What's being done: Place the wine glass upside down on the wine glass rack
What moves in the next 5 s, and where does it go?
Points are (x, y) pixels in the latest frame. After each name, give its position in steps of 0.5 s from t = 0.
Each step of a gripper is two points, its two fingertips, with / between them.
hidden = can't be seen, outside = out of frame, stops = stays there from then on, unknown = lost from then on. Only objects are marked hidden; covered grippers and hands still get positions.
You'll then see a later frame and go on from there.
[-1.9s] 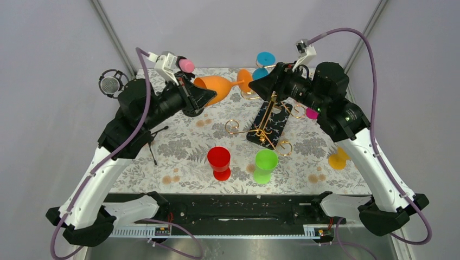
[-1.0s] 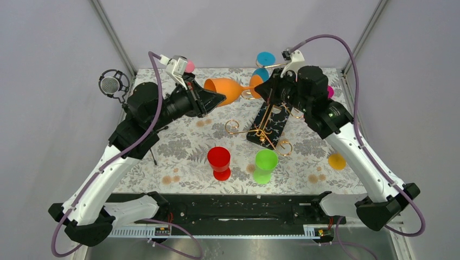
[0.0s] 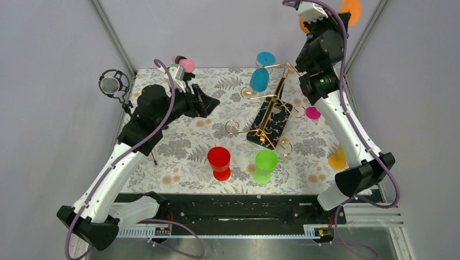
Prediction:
orange wine glass: (331, 17) (303, 30) (279, 56) (269, 71) (271, 72) (266, 84) (258, 97) (251, 107) (242, 109) (240, 105) (245, 105)
robot's left gripper: (203, 98)/(218, 100) (202, 103)/(216, 104) (202, 106)/(216, 107) (202, 106)/(216, 107) (202, 109)/(216, 109) (202, 110)/(216, 110) (202, 114)/(216, 114) stops
robot's right gripper: (347, 13)/(347, 13) (326, 17)/(326, 17) (287, 47)/(287, 47) (283, 55)/(283, 55) (281, 57)/(281, 57) (273, 73)/(273, 73) (266, 84)/(266, 84) (257, 91)/(257, 91) (247, 93)/(247, 93) (245, 87)/(245, 87) (251, 89)/(251, 89)

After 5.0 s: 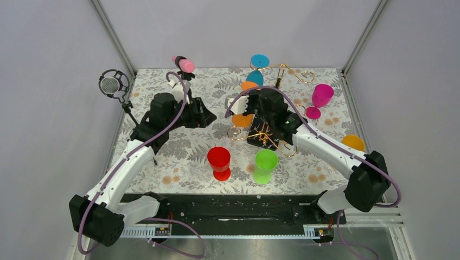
red wine glass: (219, 163) (219, 163) (219, 163) (219, 163) (219, 163) (219, 163) (219, 164) (215, 165) (212, 162) (215, 136) (219, 115)
robot's left gripper: (202, 116)/(216, 116) (202, 116)/(216, 116) (201, 116)/(215, 116) (195, 123)/(210, 122) (195, 143)/(210, 143) (196, 154)/(211, 155) (207, 157)/(210, 157) (203, 159)/(203, 159) (201, 152)/(201, 152) (195, 127)/(196, 127) (203, 105)/(203, 105)
robot's right gripper: (251, 89)/(251, 89) (253, 93)/(254, 90) (257, 97)/(259, 89) (263, 102)/(266, 94) (265, 101)/(272, 93) (264, 105)/(273, 97) (266, 104)/(275, 96) (270, 104)/(280, 97) (274, 100)/(285, 94) (268, 103)/(277, 101) (247, 119)/(253, 120)

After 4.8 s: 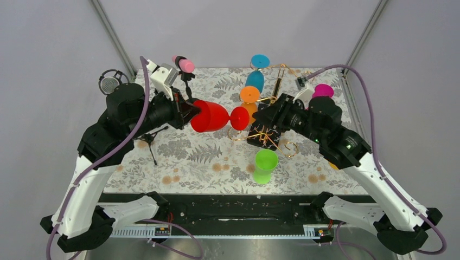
red wine glass: (218, 117) (223, 111) (226, 109) (228, 111) (242, 106) (241, 99) (226, 101) (219, 99) (230, 110) (235, 126) (240, 143)
robot's left gripper: (200, 108)/(200, 109) (205, 103)/(206, 103) (208, 102)/(208, 102) (211, 104)/(212, 104) (206, 102)/(217, 107) (189, 121)/(204, 124) (180, 130)/(199, 132) (180, 131)/(200, 133) (183, 129)/(203, 132) (186, 127)/(207, 130) (187, 126)/(207, 130)
robot's right gripper: (253, 114)/(259, 115) (246, 118)/(249, 119) (249, 117)/(249, 117) (250, 114)/(250, 114) (266, 107)/(266, 107) (279, 95)/(279, 95) (252, 84)/(252, 84) (236, 83)/(236, 83) (237, 99)/(237, 99) (252, 112)/(252, 112) (246, 129)/(246, 129)

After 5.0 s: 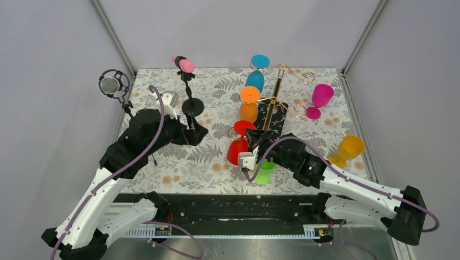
red wine glass: (240, 144) (232, 150) (230, 142) (235, 140) (237, 144) (240, 145) (241, 144) (239, 143) stops
robot's right gripper: (245, 130)/(245, 130) (235, 134)/(235, 134) (234, 127)/(234, 127) (243, 127)/(243, 126) (244, 131)/(244, 129) (244, 133)/(245, 130) (246, 137)/(247, 131) (251, 142)/(253, 135) (265, 129)/(271, 122) (264, 172)/(267, 161) (258, 178)/(261, 164)

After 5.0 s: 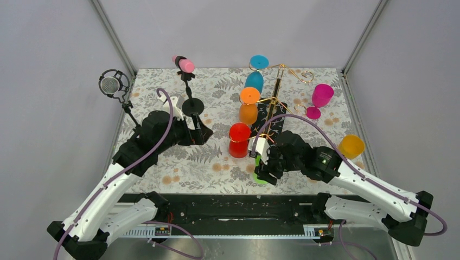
green wine glass: (265, 166) (265, 166) (266, 163) (261, 167) (240, 158) (234, 128) (232, 117) (230, 117) (222, 118) (217, 139) (220, 161)
robot's left gripper: (193, 131)/(212, 131) (194, 132)/(213, 132) (194, 133)/(214, 133) (192, 131)/(212, 130) (182, 124)/(202, 122) (175, 108)/(195, 108) (196, 112)/(209, 114) (205, 115)/(206, 115) (195, 107)/(196, 107) (199, 119)/(200, 120) (208, 132)/(208, 132)
robot's right gripper: (257, 178)/(261, 163) (259, 176)/(262, 165) (260, 170)/(260, 170) (257, 176)/(257, 176) (243, 168)/(243, 168) (235, 123)/(235, 123) (234, 121)/(234, 121) (232, 128)/(233, 126) (258, 149)/(260, 135) (257, 132)/(267, 114) (251, 139)/(257, 121)

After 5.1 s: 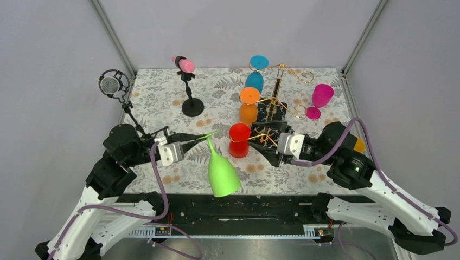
green wine glass: (221, 168) (221, 170) (221, 174) (221, 178) (232, 154) (274, 96) (321, 37) (314, 45) (304, 66) (298, 82) (295, 88)
robot's left gripper: (208, 135)/(208, 136) (211, 140)/(211, 141) (215, 144)/(215, 145) (217, 147)/(217, 147) (215, 130)/(218, 161) (202, 111)/(217, 136) (186, 100)/(208, 119) (183, 102)/(206, 120) (183, 102)/(205, 121) (184, 104)/(206, 123) (187, 105)/(208, 125)
robot's right gripper: (246, 142)/(251, 123) (230, 146)/(229, 132) (223, 148)/(221, 137) (221, 147)/(221, 147) (245, 135)/(245, 135) (292, 78)/(292, 78) (347, 28)/(347, 28) (331, 31)/(331, 31) (311, 58)/(311, 58) (304, 66)/(304, 66) (303, 73)/(303, 73)

